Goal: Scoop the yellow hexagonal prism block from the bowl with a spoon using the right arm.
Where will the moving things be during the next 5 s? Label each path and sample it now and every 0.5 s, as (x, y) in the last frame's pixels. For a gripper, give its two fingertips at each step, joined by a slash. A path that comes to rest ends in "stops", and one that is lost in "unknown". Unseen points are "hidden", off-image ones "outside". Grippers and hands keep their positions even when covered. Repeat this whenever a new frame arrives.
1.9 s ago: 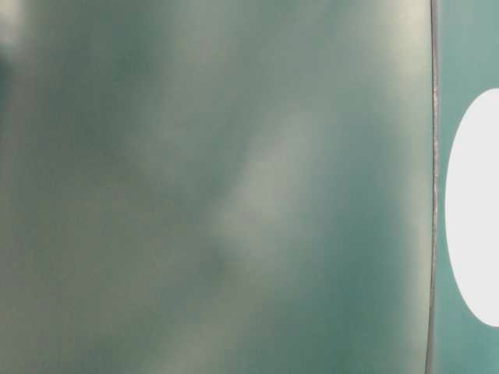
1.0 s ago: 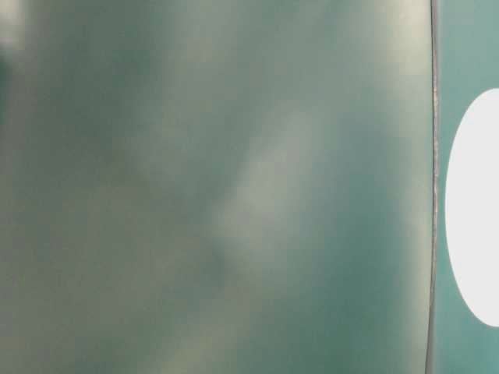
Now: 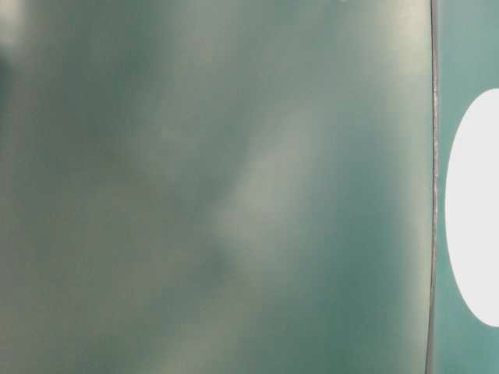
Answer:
red plastic spoon: hidden hidden hidden hidden hidden hidden hidden hidden (488, 50) (420, 63) (408, 101)
robot's right gripper: outside outside outside outside outside outside outside outside outside outside/(355, 15) (336, 63)/(346, 68)

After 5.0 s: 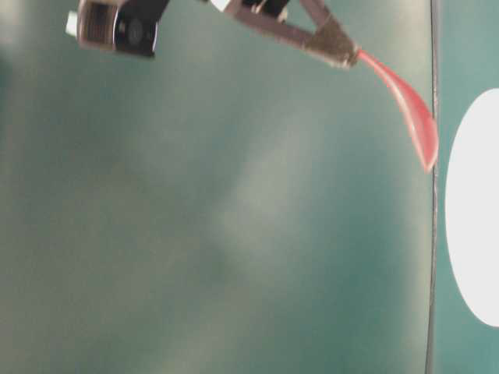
red plastic spoon: (404, 99) (451, 125) (465, 128) (483, 141) (485, 158) (487, 174) (482, 207) (480, 219) (480, 225) (484, 213) (432, 208)
yellow hexagonal block: hidden hidden hidden hidden hidden hidden (497, 276) (496, 283) (496, 285) (497, 269) (437, 258)
robot's right gripper: (335, 58)/(345, 64) (381, 102)/(385, 102) (398, 110)/(395, 108) (426, 136)/(418, 131) (446, 146)/(436, 139) (442, 174)/(432, 165) (426, 196)/(417, 185) (422, 206)/(414, 194) (420, 210)/(412, 198) (432, 200)/(422, 189) (413, 175)/(405, 167)

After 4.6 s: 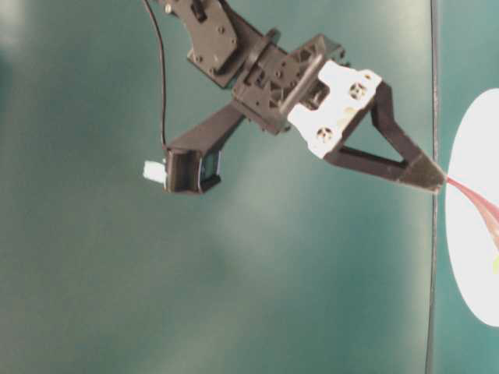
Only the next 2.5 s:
red plastic spoon: (485, 209) (416, 208) (347, 206) (300, 202) (286, 192) (273, 182)
yellow hexagonal block: (497, 265) (419, 256) (341, 248) (289, 238) (275, 226) (262, 214)
robot's right gripper: (431, 192)/(421, 182) (398, 174)/(392, 167) (308, 166)/(311, 160) (239, 132)/(250, 130) (232, 121)/(243, 121) (232, 121)/(243, 121)

